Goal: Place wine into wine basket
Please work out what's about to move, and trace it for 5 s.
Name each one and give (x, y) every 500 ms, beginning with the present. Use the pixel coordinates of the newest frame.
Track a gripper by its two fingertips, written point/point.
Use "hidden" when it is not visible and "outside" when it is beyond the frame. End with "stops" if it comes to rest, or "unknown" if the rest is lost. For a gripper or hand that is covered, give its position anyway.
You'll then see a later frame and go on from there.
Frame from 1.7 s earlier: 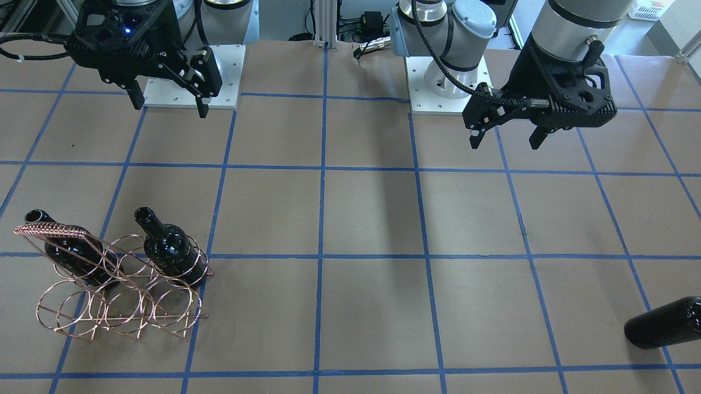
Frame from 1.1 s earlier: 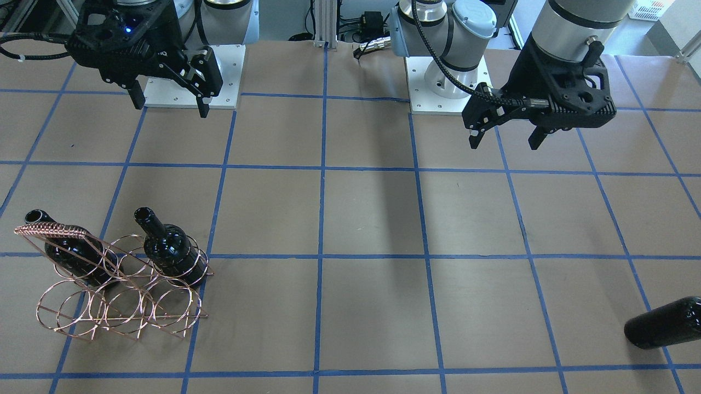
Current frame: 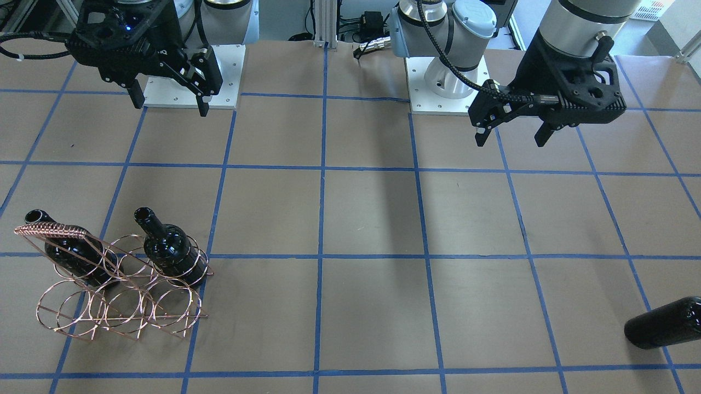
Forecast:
dark wine bottle: (676, 321) (676, 321) (676, 321) (676, 321) (676, 321) (676, 321) (676, 321) (676, 321) (673, 320) (670, 319) (655, 316)
robot's left gripper: (537, 143)/(482, 144) (591, 156)/(541, 161) (684, 182)/(635, 189) outside outside outside outside outside outside outside outside

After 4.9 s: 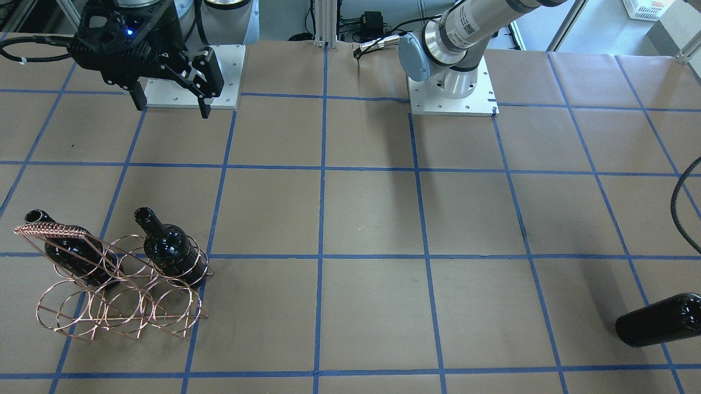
dark wine bottle: (667, 318) (612, 307) (557, 294) (501, 267) (448, 242) (440, 236) (431, 229) (426, 226) (423, 226) (412, 225) (399, 225)
robot's left gripper: outside (678, 296)/(663, 299) (600, 274)/(584, 277) (522, 243)/(506, 246) (475, 220)/(459, 223) (454, 213)/(439, 215) (449, 207)/(434, 208) (447, 205)/(431, 206) (442, 204)/(427, 206) (417, 201)/(402, 203) (410, 204)/(395, 206)
robot's right gripper: (205, 118)/(146, 110) (207, 120)/(149, 112) (207, 121)/(148, 113) (204, 120)/(144, 112) (214, 120)/(155, 114) (219, 123)/(161, 119) stops

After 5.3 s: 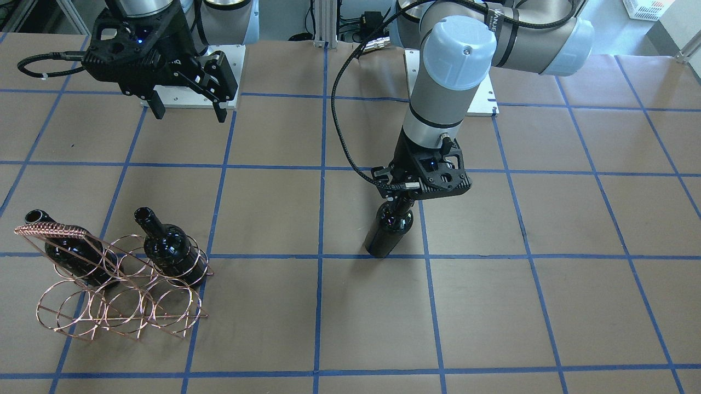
dark wine bottle: (391, 224) (386, 222) (381, 220) stops
robot's left gripper: (404, 202)/(389, 204) (400, 201)/(385, 203) (399, 202)/(384, 204) (408, 197)/(373, 201) (432, 183)/(383, 187) (526, 160)/(471, 165) (581, 153)/(528, 157) (570, 147)/(518, 150) (568, 148)/(517, 151) (566, 143)/(515, 146) (561, 138)/(510, 140)
robot's right gripper: (222, 123)/(165, 119) (223, 123)/(166, 119) (223, 123)/(166, 119) (223, 123)/(166, 119) (227, 129)/(171, 125) (277, 135)/(222, 132) (372, 145)/(320, 141) (407, 168)/(360, 162) (405, 187)/(359, 184) (401, 194)/(358, 191) (399, 200)/(363, 199)

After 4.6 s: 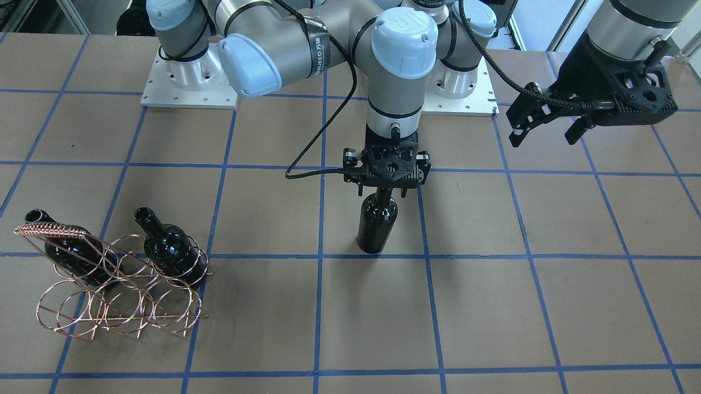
dark wine bottle: (377, 219) (375, 220) (374, 221) (357, 217) (285, 194) (214, 186) (107, 178) (95, 194) (99, 213) (103, 228) (105, 236)
robot's left gripper: (565, 142)/(514, 145) (559, 134)/(509, 137) (557, 126)/(507, 128) (558, 124)/(507, 126) (556, 125)/(506, 126) (551, 125)/(502, 126) stops
robot's right gripper: (400, 196)/(360, 194) (399, 201)/(365, 200) (391, 204)/(370, 204) (378, 206)/(361, 206) (286, 175)/(267, 175) (165, 142)/(143, 144) (83, 145)/(59, 147) (73, 182)/(48, 184) (73, 202)/(49, 205) (77, 211)/(53, 215) (80, 219)/(57, 223)

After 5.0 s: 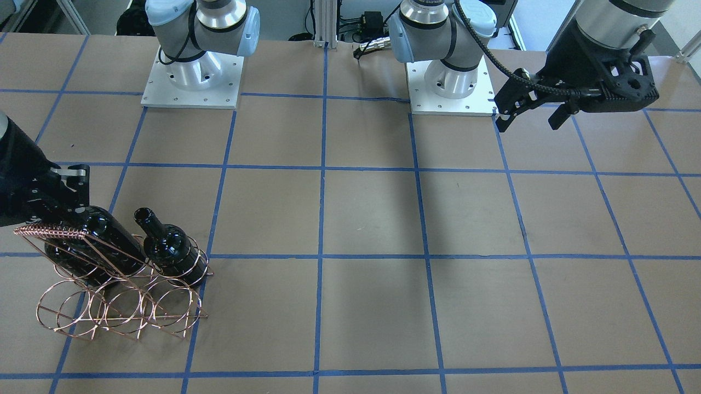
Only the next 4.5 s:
dark wine bottle: (105, 236) (110, 240) (114, 244) (119, 247) stops
robot's left gripper: (549, 126)/(501, 129) (549, 125)/(501, 128) (549, 124)/(500, 127) (528, 132)/(476, 132) stops
robot's right gripper: (81, 219)/(58, 223) (91, 229)/(69, 234) (97, 235)/(75, 240) (105, 234)/(84, 238) (111, 229)/(73, 237) (115, 180)/(49, 190) (141, 101)/(76, 106) (176, 96)/(114, 95) (190, 106)/(127, 105) (188, 119)/(123, 118)

